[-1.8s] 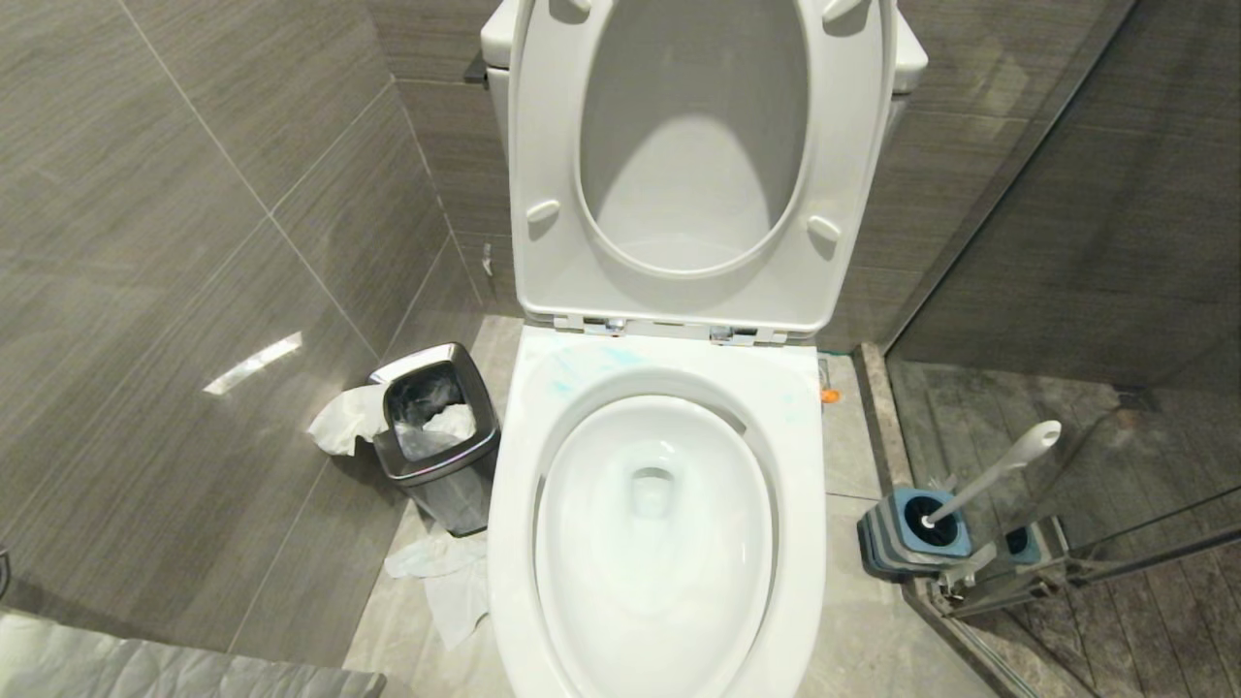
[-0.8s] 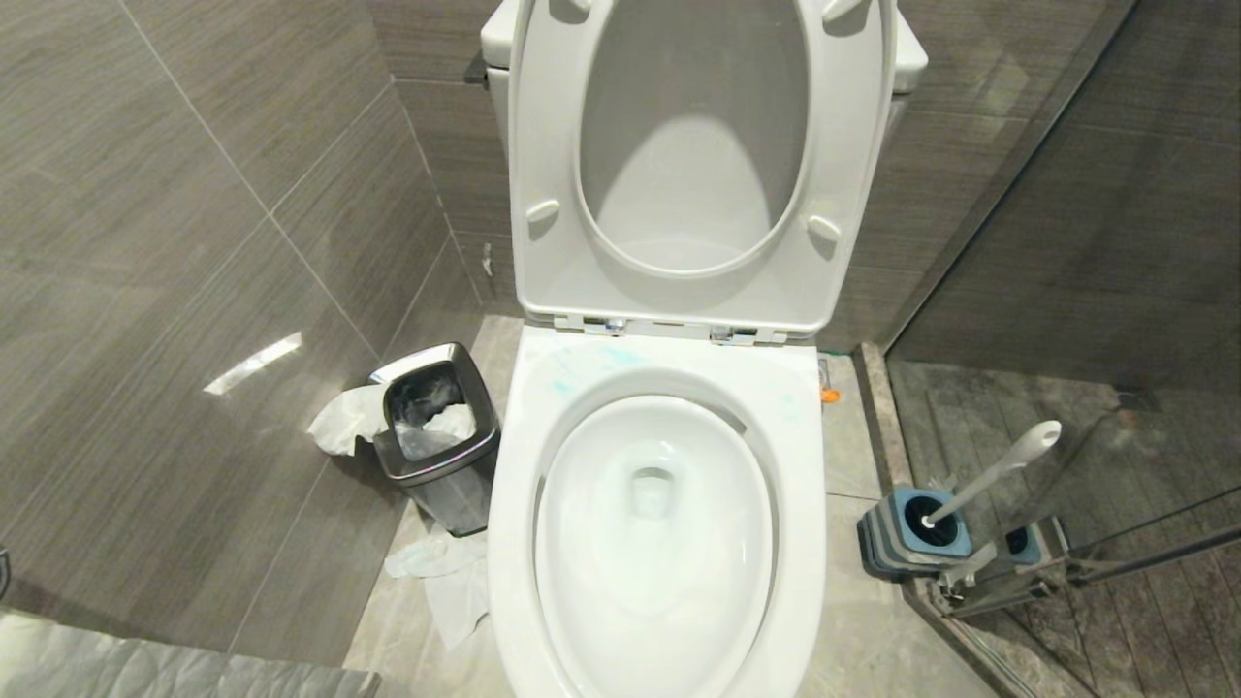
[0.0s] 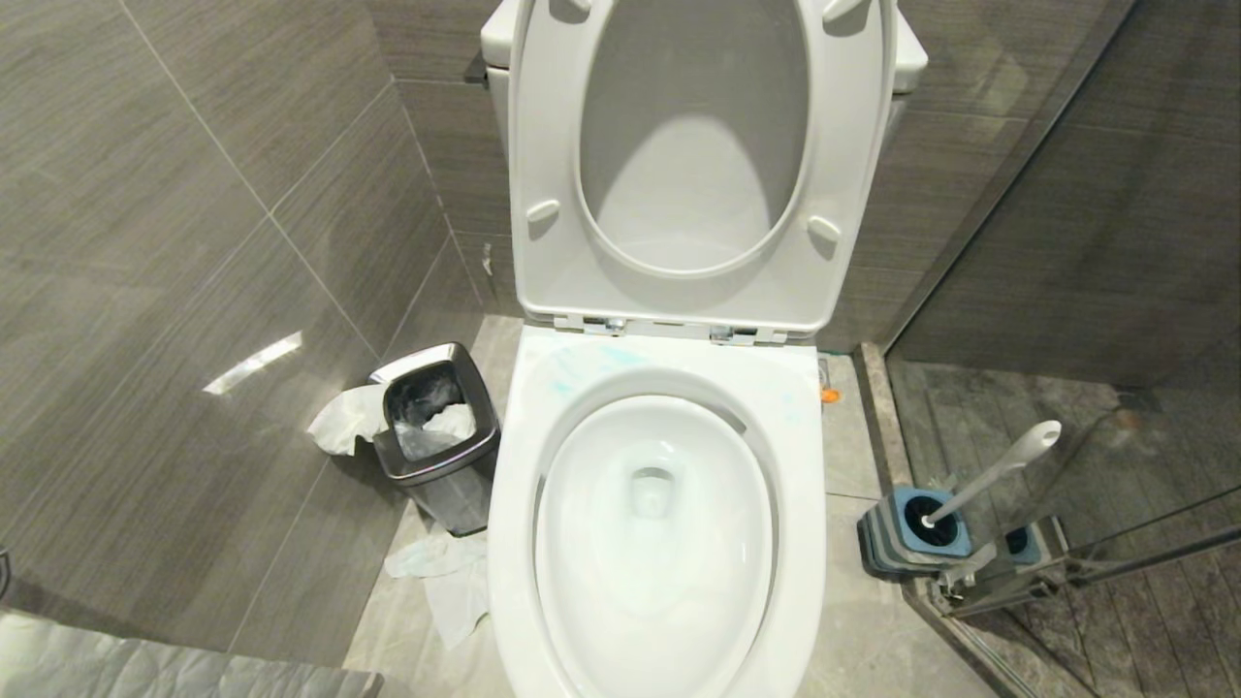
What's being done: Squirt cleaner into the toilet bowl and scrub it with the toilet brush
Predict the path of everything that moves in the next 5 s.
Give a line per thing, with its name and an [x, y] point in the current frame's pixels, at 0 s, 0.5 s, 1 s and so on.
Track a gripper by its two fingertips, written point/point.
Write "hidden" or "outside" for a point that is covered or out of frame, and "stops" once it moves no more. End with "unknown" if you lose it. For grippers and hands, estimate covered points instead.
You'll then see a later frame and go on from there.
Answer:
robot's right gripper: outside [1069, 485]/[1071, 485] [1005, 512]/[1006, 512] [991, 554]/[993, 554] [962, 527]/[964, 527] [934, 509]/[936, 509] [932, 503]/[934, 503] [908, 491]/[946, 493] [888, 472]/[944, 472] [867, 479]/[927, 477] [853, 468]/[914, 465]

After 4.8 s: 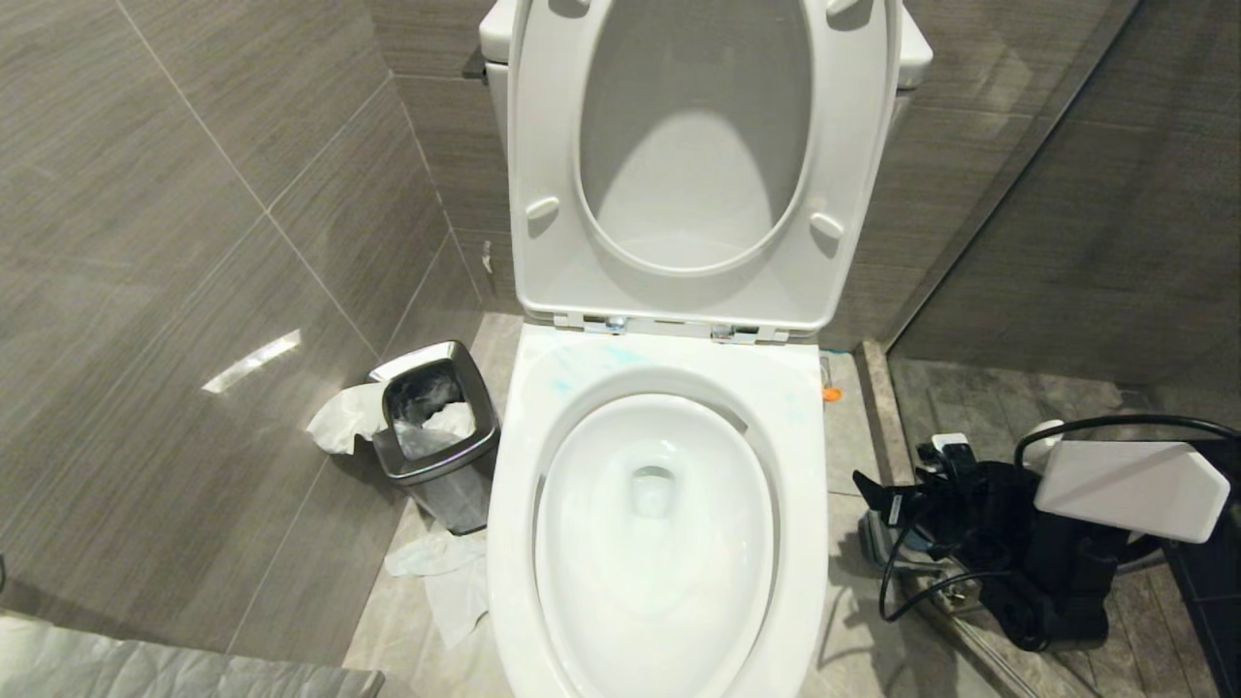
white cleaner bottle with orange cap: [793, 438] [793, 438] [793, 438] [794, 435] [800, 421] [811, 391] [820, 372] hidden hidden hidden hidden
robot's right gripper: [858, 475]/[919, 472] [850, 464]/[911, 462] [844, 460]/[905, 461] [840, 461]/[901, 461] [833, 460]/[892, 461] [815, 439]/[874, 438] [820, 421]/[882, 418] [819, 401]/[882, 395] [819, 365]/[883, 356] [812, 352]/[875, 342] [807, 342]/[871, 332]

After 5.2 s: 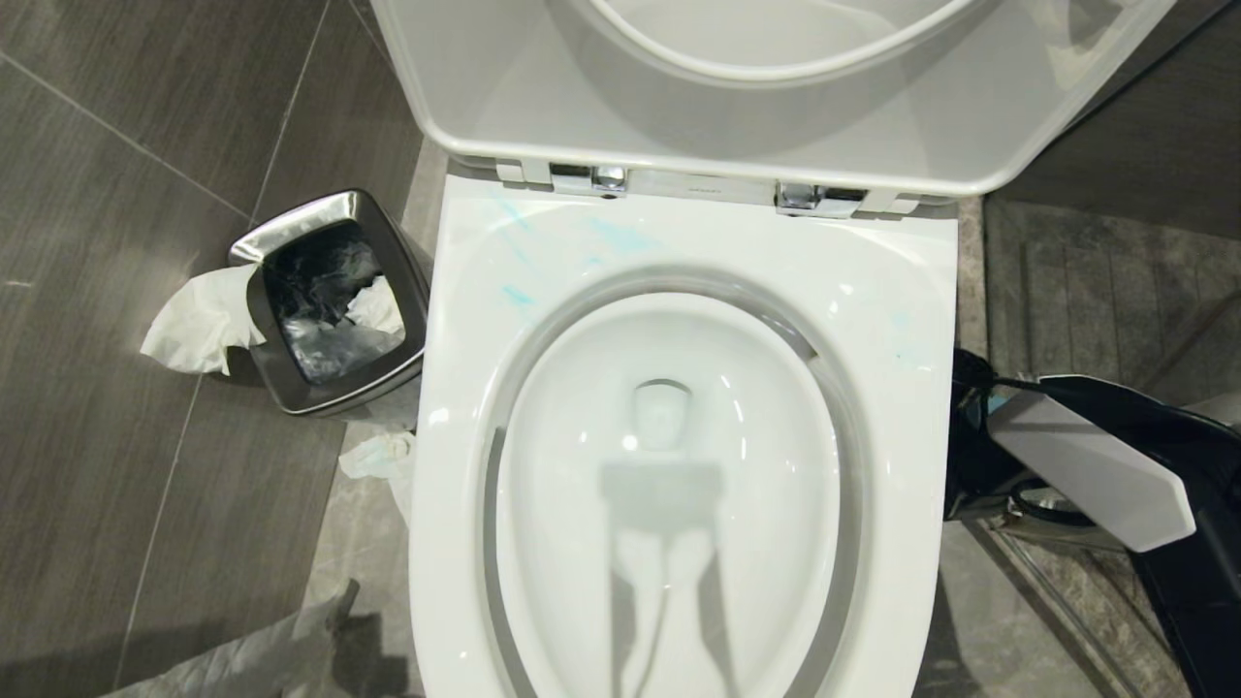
robot's right gripper: [807, 333]/[871, 322] [808, 312]/[875, 298] [808, 308]/[874, 295] [810, 298]/[878, 285] [806, 303]/[872, 290] [797, 306]/[863, 289] [798, 295]/[864, 276] [799, 290]/[858, 273] [811, 287]/[844, 277] [824, 292]/[857, 283] [857, 272]/[892, 265]

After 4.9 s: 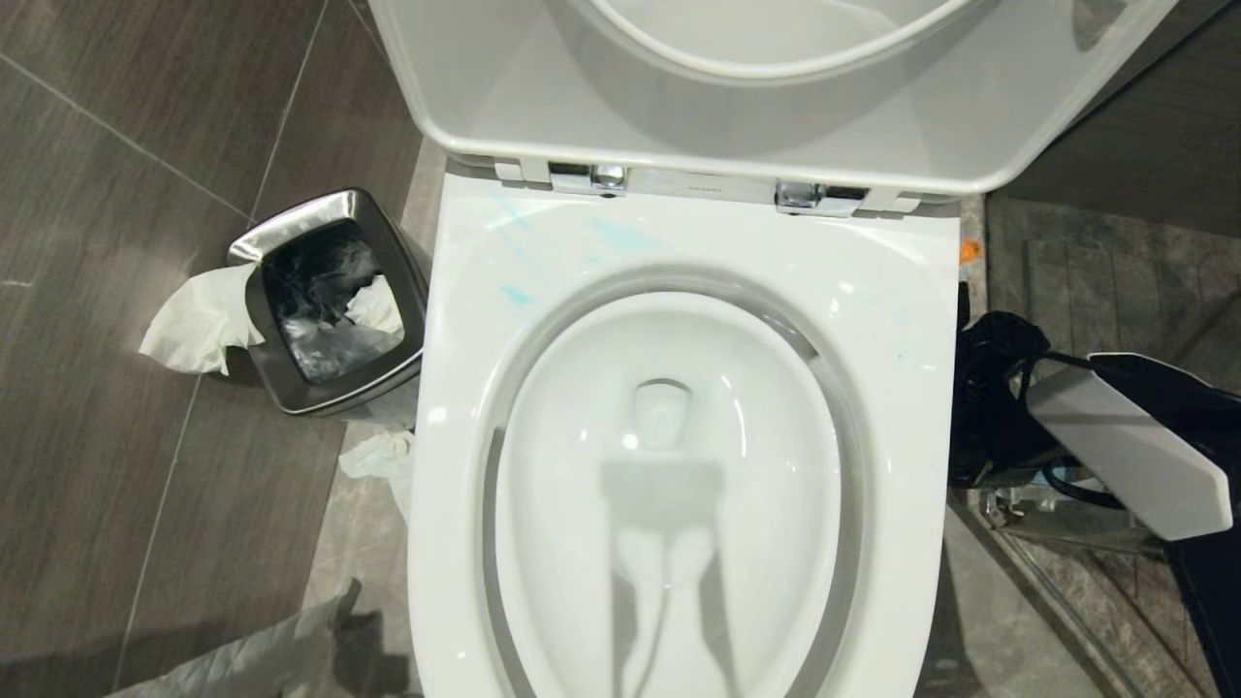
white cleaner bottle with orange cap: [871, 308] [920, 290] [969, 271] [1018, 262] [1069, 291] [1105, 322] [1094, 341] [1070, 341] [940, 329] [883, 332] [881, 329]
robot's right gripper: [852, 276]/[887, 269] [876, 269]/[913, 262] [915, 266]/[957, 258] [979, 256]/[1028, 246] [1043, 290]/[1097, 279] [1072, 305]/[1129, 294] [1069, 319]/[1127, 307] [1037, 330]/[1097, 315] [897, 307]/[955, 289] [838, 333]/[893, 307] [856, 344]/[901, 301]

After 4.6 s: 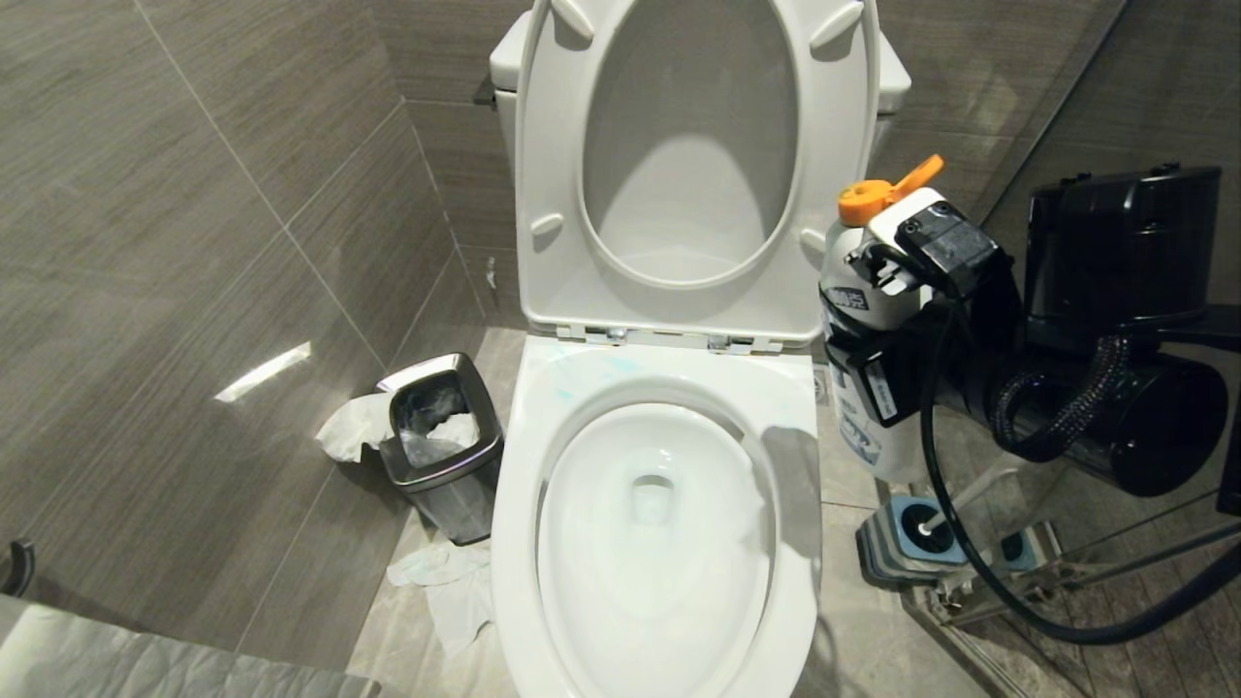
robot's right gripper: [838, 336]/[891, 306] [864, 344]/[906, 298] [885, 336]/[911, 280] [870, 325]/[885, 266] [842, 354]/[849, 296] [847, 372]/[846, 315] [855, 369]/[850, 312] [853, 364]/[849, 306] [834, 352]/[832, 296] [823, 354]/[823, 298] [818, 357]/[818, 302]

